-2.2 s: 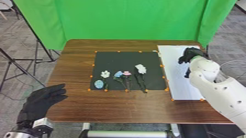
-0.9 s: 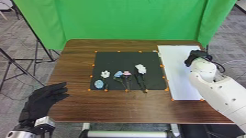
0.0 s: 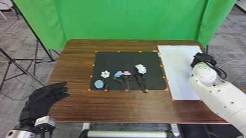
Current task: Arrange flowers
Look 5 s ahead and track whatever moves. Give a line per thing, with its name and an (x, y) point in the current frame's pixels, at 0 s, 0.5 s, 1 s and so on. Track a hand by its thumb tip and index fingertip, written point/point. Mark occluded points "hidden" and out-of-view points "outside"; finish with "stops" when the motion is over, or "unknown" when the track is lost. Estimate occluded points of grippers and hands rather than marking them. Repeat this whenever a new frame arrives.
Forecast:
right robot hand: (195, 66)/(192, 66) (181, 59)/(178, 58) (165, 62)/(162, 61) (152, 76)/(149, 75) (150, 80)/(146, 79) (149, 81)/(146, 79) (150, 81)/(147, 79) (150, 81)/(146, 79) (151, 80)/(148, 76) (149, 78)/(146, 71) (145, 76)/(141, 65)

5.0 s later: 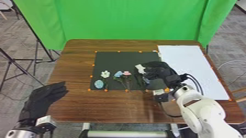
left robot hand: (65, 88)/(65, 82) (64, 85)/(63, 80) (65, 84)/(63, 78) (64, 84)/(62, 78) (63, 84)/(61, 78) (62, 84)/(61, 79) (63, 84)/(61, 79) (63, 84)/(61, 78) (63, 83)/(62, 78) (58, 82)/(57, 76) (52, 78)/(50, 73)
right robot hand: (145, 76)/(141, 65) (145, 76)/(140, 64) (143, 68)/(140, 62) (141, 70)/(138, 65) (140, 72)/(136, 67) (140, 72)/(136, 67) (139, 72)/(135, 67) (139, 72)/(135, 67) (139, 71)/(135, 67) (143, 68)/(139, 62) (148, 65)/(143, 58)

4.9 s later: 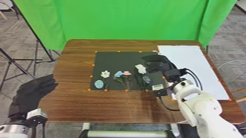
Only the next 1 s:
left robot hand: (54, 80)/(52, 75) (45, 70)/(43, 64) (46, 69)/(44, 63)
right robot hand: (146, 66)/(141, 58) (154, 64)/(151, 58) (163, 61)/(161, 54)

